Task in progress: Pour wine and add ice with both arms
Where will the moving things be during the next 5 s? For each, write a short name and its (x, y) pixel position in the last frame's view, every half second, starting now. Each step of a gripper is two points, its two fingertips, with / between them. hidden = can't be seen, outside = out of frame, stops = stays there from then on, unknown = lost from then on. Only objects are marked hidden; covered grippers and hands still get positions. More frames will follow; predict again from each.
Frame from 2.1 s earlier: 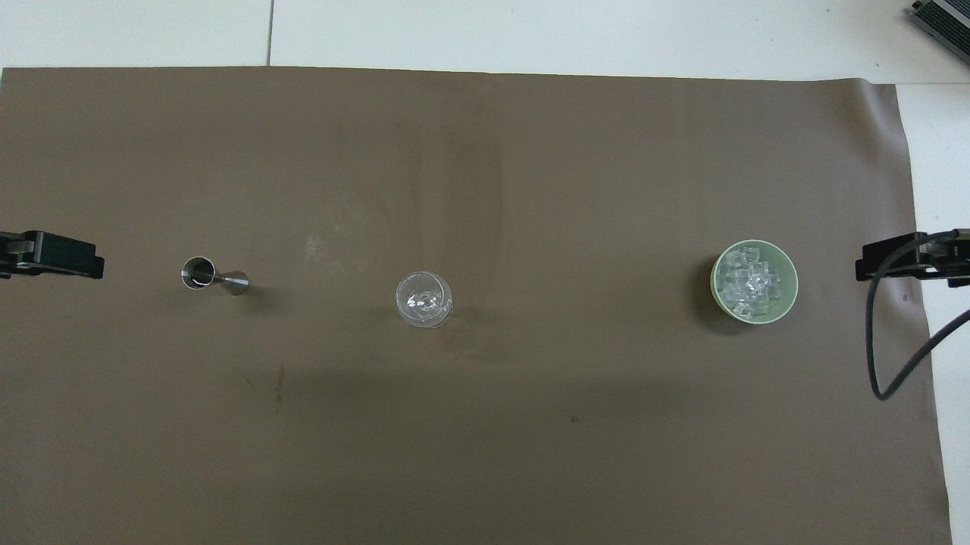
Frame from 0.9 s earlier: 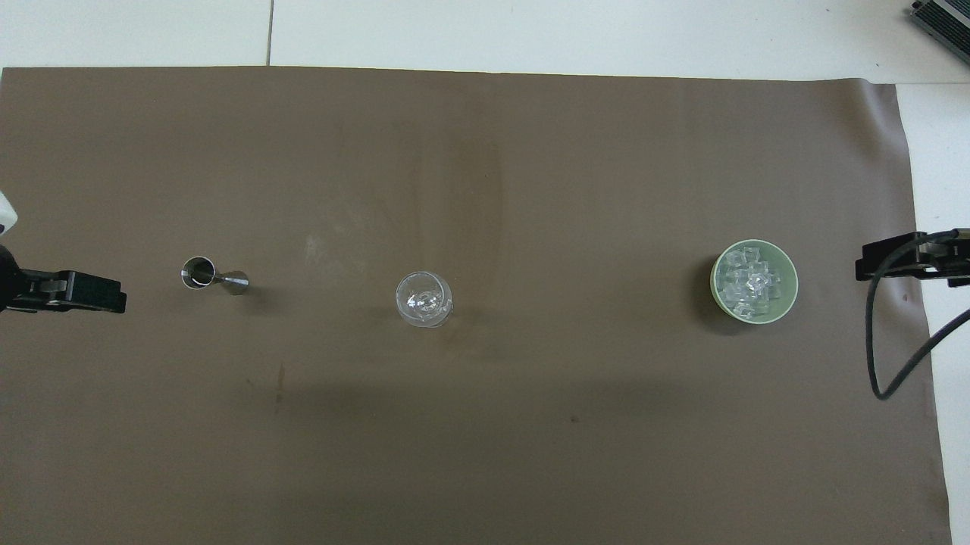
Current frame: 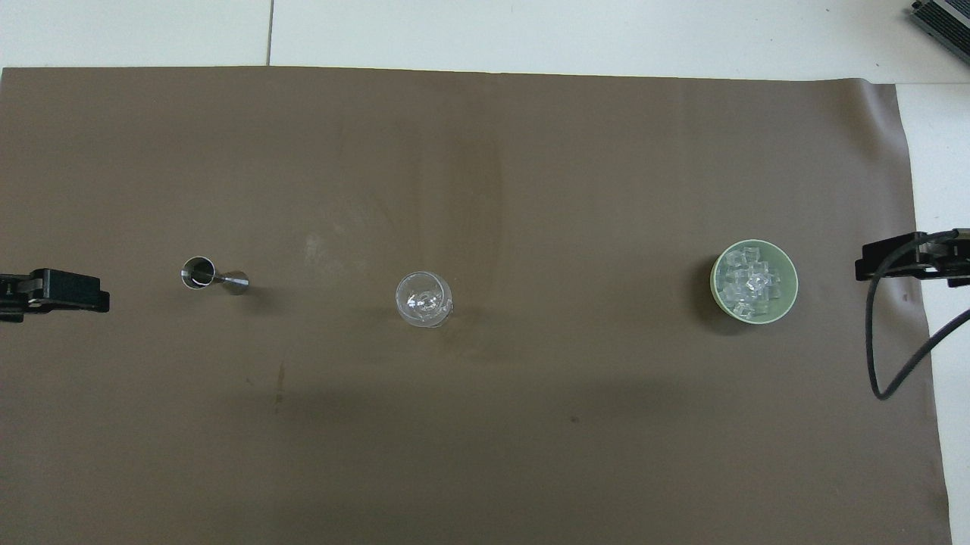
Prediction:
robot's left gripper: (98, 300)/(16, 310) (99, 303)/(17, 314) (108, 300)/(27, 318) (103, 288)/(39, 326) (104, 276)/(66, 339) (83, 254)/(79, 325) (75, 250)/(86, 317) (91, 246)/(111, 303) (107, 231)/(130, 287) (130, 229)/(151, 284) (148, 244)/(167, 296)

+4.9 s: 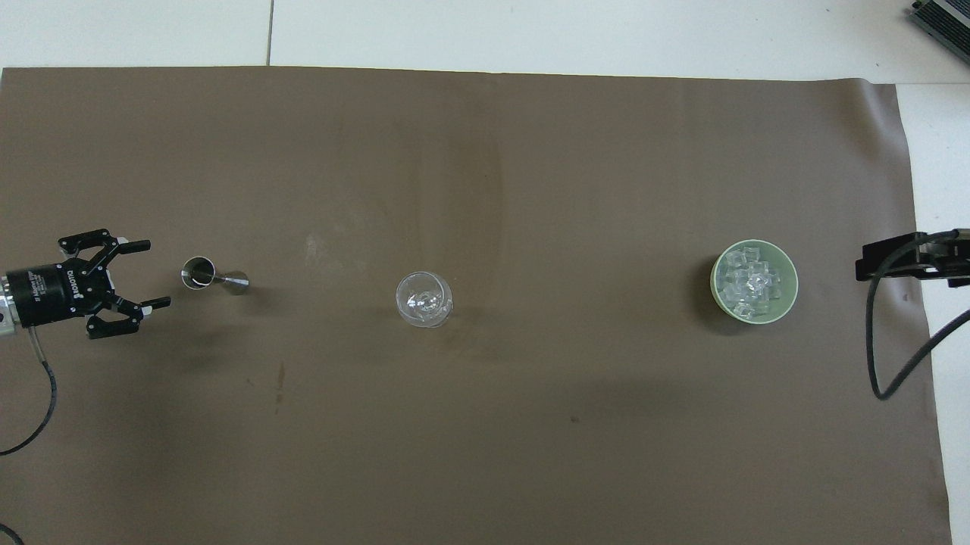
steel jigger: (214, 277) (214, 277) (214, 277) (214, 277) (214, 277) (214, 277) (214, 277) (215, 276) (215, 276) (212, 265) (212, 248)
robot's left gripper: (144, 243)/(164, 294) (173, 257)/(191, 309) (203, 253)/(223, 304) (210, 248)/(231, 299) (218, 254)/(233, 289) (221, 259)/(233, 284) (222, 262)/(230, 278) (223, 263)/(229, 275) (223, 262)/(228, 273) (224, 253)/(230, 265) (228, 237)/(234, 248)

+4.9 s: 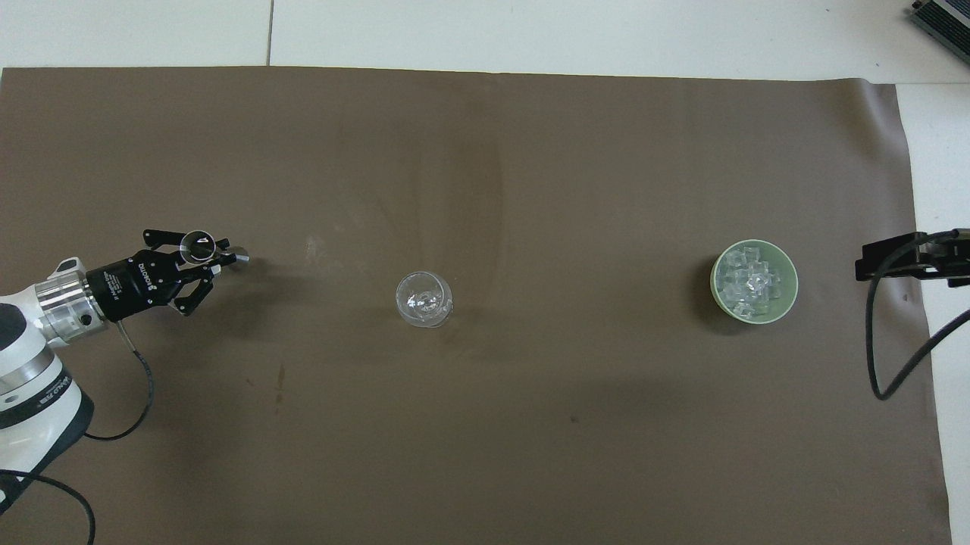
steel jigger: (211, 250) (221, 243) (250, 244) (288, 255) (333, 274) (344, 274) (361, 273) (365, 267) (372, 266) (378, 268) (382, 267)
robot's left gripper: (225, 239)/(230, 251) (237, 233)/(242, 246) (254, 231)/(259, 245) (304, 249)/(308, 264) (344, 268)/(347, 284) (350, 268)/(354, 283) (361, 264)/(365, 279) (363, 254)/(367, 269) (367, 252)/(371, 267) (375, 251)/(378, 266) (375, 246)/(378, 261)

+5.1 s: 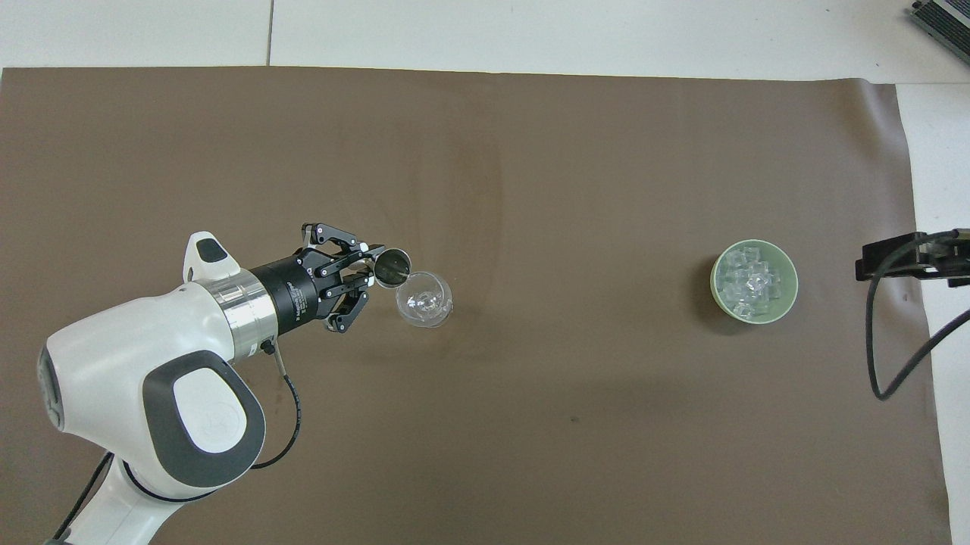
steel jigger: (383, 266) (386, 268) (385, 268) (381, 263) (380, 259) (378, 256) (377, 253) (376, 250) (375, 248) stops
robot's left gripper: (378, 246)/(380, 261) (381, 247)/(383, 262) (379, 248)/(380, 262) (377, 242)/(378, 256) (376, 237)/(376, 250) (374, 234)/(373, 247) (381, 234)/(379, 246) (380, 232)/(377, 243) (374, 227)/(371, 238) stops

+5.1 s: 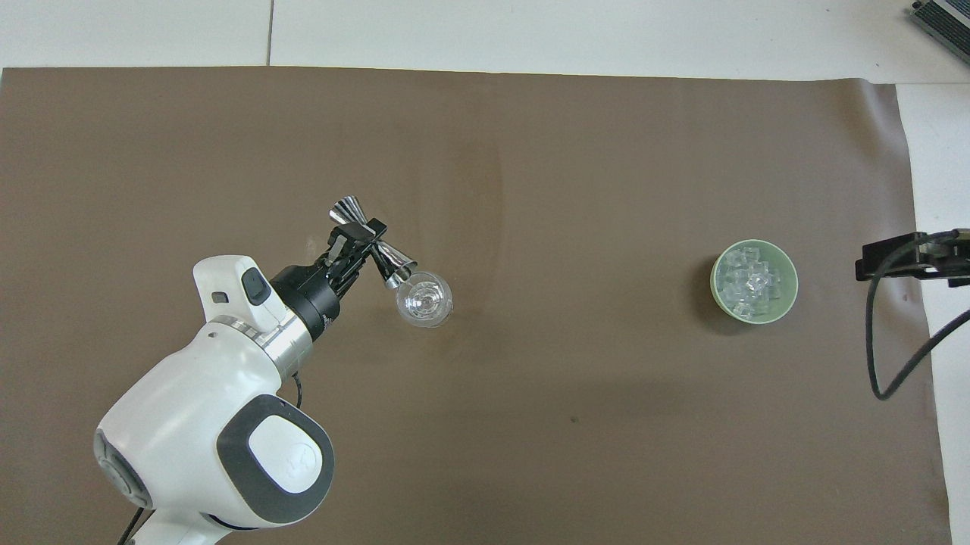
steel jigger: (374, 242) (374, 241) (376, 241) (375, 243) (366, 253) (336, 269) (315, 293) (276, 304) (230, 292) (203, 282) (186, 272)
robot's left gripper: (377, 223)/(373, 233) (378, 221)/(374, 231) (380, 222)/(375, 231) (382, 224)/(377, 234) (369, 231)/(364, 242) (337, 246)/(336, 260) (319, 277)/(317, 292) (291, 292)/(290, 308) (241, 277)/(243, 292) (214, 276)/(217, 290) (198, 262)/(202, 274)
robot's right gripper: (940, 284)/(856, 277) (940, 282)/(856, 276) (932, 275)/(850, 268) (919, 272)/(840, 264) (918, 271)/(840, 264) (917, 259)/(840, 251) (903, 246)/(829, 238) (836, 241)/(773, 236) (808, 247)/(749, 243) (784, 266)/(734, 262) (772, 277)/(728, 275)

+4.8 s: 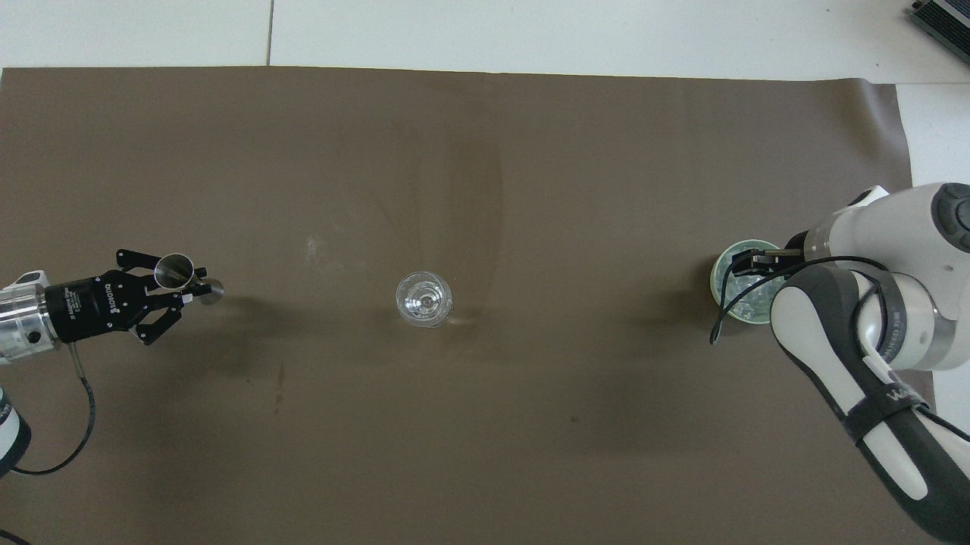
robot's left gripper: (201, 269)/(205, 282) (199, 257)/(204, 269) (191, 259)/(196, 270) (197, 276)/(202, 287) (199, 275)/(204, 286) (203, 272)/(208, 283) (207, 278)/(212, 289) (207, 278)/(213, 290) (197, 268)/(214, 303) (183, 256)/(206, 304) (162, 251)/(182, 304)
robot's right gripper: (776, 276)/(730, 273) (773, 276)/(730, 274) (772, 278)/(737, 276) (760, 278)/(746, 277) (753, 278)/(753, 278) (770, 281)/(740, 279) (774, 290)/(743, 288) (779, 291)/(750, 290) (777, 296)/(751, 295) (777, 297)/(751, 297) (771, 301)/(752, 301)

